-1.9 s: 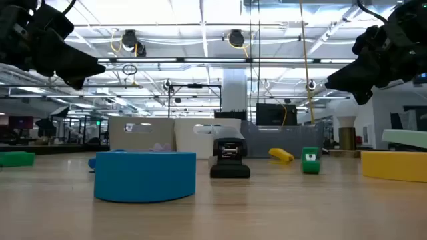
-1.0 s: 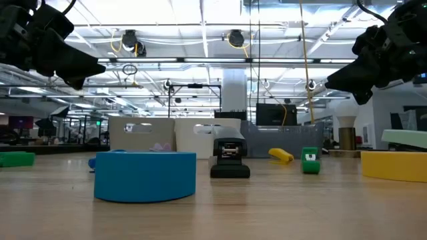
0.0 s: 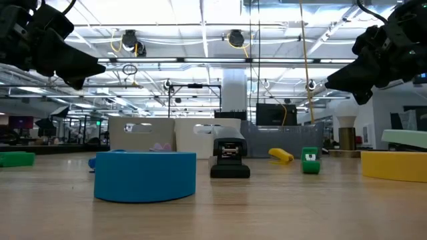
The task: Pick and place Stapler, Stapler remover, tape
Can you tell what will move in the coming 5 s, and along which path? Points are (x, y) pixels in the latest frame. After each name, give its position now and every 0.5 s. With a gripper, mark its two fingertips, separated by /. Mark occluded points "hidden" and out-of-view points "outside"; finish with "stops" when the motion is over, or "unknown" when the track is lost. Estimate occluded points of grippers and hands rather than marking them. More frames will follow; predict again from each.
pale green stapler: (415, 147) (415, 147) (415, 147) (415, 147) (415, 147) (415, 147) (415, 147) (415, 147) (415, 147) (413, 147) (402, 149)
robot's left gripper: (104, 69)/(97, 62) (104, 68)/(97, 62) (109, 51)/(103, 43) (111, 53)/(106, 45) (111, 54)/(106, 47) (112, 67)/(110, 62) stops
robot's right gripper: (328, 81)/(326, 86) (326, 72)/(324, 78) (326, 50)/(323, 59) (346, 64)/(344, 72) (421, 85)/(425, 92) outside outside outside outside outside outside

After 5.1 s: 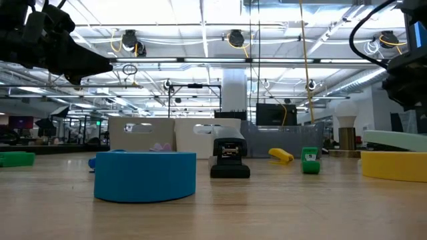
pale green stapler: (400, 149) (399, 149) (399, 149) (398, 150) (398, 150) (403, 148) (396, 142) (349, 113) (270, 64) (233, 29) (233, 37)
robot's left gripper: (112, 67)/(110, 62) (112, 67)/(110, 62) (113, 68)/(110, 63) (113, 69)/(111, 64) (113, 69)/(112, 64) (114, 62)/(113, 56) (113, 25)/(111, 17) (130, 16)/(130, 8) (166, 5)/outside outside outside
robot's right gripper: outside outside outside outside outside outside outside (365, 124)/(368, 127) (275, 75)/(277, 79) (237, 46)/(240, 50) (245, 57)/(247, 60)

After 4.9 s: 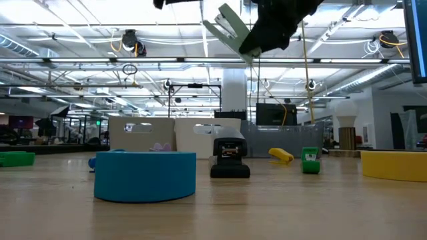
pale green stapler: (232, 35) (236, 43) (239, 51) (236, 55) (233, 56) (232, 55) (232, 56) (232, 57) (232, 57) (226, 62) (204, 73)
robot's left gripper: outside (222, 6)/(224, 0) (221, 16)/(222, 8) (227, 21)/(227, 11) (232, 29)/(232, 20) (233, 34)/(232, 26) (235, 37)/(235, 32) (233, 40)/(232, 35) (232, 41)/(231, 36) (230, 43)/(229, 39) (211, 61)/(211, 60)
robot's right gripper: (243, 54)/(245, 58) (249, 61)/(250, 64) (250, 69)/(251, 71) (247, 71)/(248, 74) (244, 71)/(245, 74) (243, 71)/(245, 74) (243, 71)/(245, 74) (244, 71)/(245, 74) (243, 71)/(245, 74) (243, 71)/(245, 74) (253, 72)/(255, 79)

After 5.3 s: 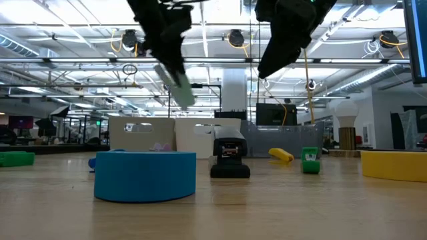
pale green stapler: (175, 85) (146, 102) (147, 119) (143, 130) (140, 134) (140, 135) (140, 136) hidden hidden hidden hidden
robot's left gripper: (178, 74)/(183, 73) (148, 90)/(156, 92) (150, 103)/(159, 104) (152, 115)/(160, 116) (156, 119)/(164, 118) (156, 120)/(164, 119) (156, 126)/(165, 125) (156, 125)/(167, 124) (136, 130)/(146, 130) (139, 132)/(148, 131) (138, 134)/(146, 136)

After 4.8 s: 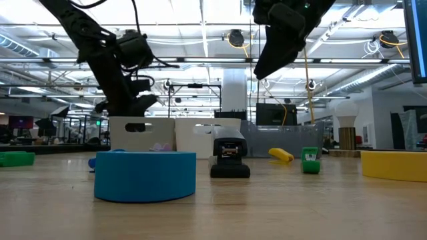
robot's left gripper: (137, 133)/(146, 134) (144, 138)/(152, 139) (150, 134)/(158, 135) (146, 138)/(154, 139) (149, 138)/(157, 138) (138, 107)/(146, 104) (159, 55)/(163, 44) (170, 31)/(173, 16) (222, 32)/(232, 15) (234, 47)/(254, 33) (219, 75)/(243, 64)
robot's right gripper: (256, 75)/(259, 79) (254, 73)/(257, 78) (254, 74)/(257, 78) (254, 74)/(257, 78) (255, 74)/(257, 78) (262, 80)/(263, 82) (285, 79)/(285, 80) (316, 66)/(315, 74) (350, 39)/(341, 55) (359, 33)/(347, 49) (369, 23)/(353, 41)

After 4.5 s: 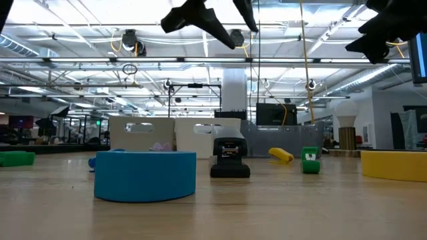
black and grey stapler: (230, 153) (230, 153) (230, 153) (230, 153) (230, 153) (230, 153) (229, 153) (226, 154) (238, 100) (177, 61) (148, 70)
robot's left gripper: (234, 47)/(254, 33) (219, 75)/(243, 64) (215, 106)/(240, 98) (211, 130)/(239, 124) (210, 125)/(237, 119) (206, 127)/(234, 121) (212, 155)/(242, 149) (217, 161)/(240, 157) (230, 106)/(250, 98) (157, 49)/(171, 47) (140, 73)/(151, 75)
robot's right gripper: (359, 33)/(347, 49) (369, 23)/(353, 41) stops

